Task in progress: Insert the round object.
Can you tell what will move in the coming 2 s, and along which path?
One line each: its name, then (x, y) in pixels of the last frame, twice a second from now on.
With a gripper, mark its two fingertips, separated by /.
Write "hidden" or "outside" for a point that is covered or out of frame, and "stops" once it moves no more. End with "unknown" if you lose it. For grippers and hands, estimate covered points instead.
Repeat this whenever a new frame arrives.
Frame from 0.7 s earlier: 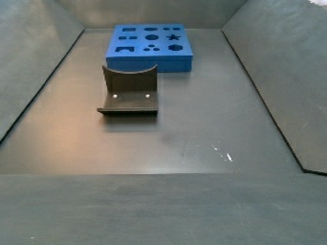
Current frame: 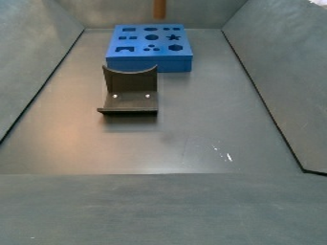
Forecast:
brown cylinder peg: (160, 2) (153, 17) (152, 20) (153, 27) (154, 34)
gripper: outside (144, 7)/(162, 8) (142, 11)/(160, 12) (144, 20)/(161, 21) (145, 27)/(162, 28)

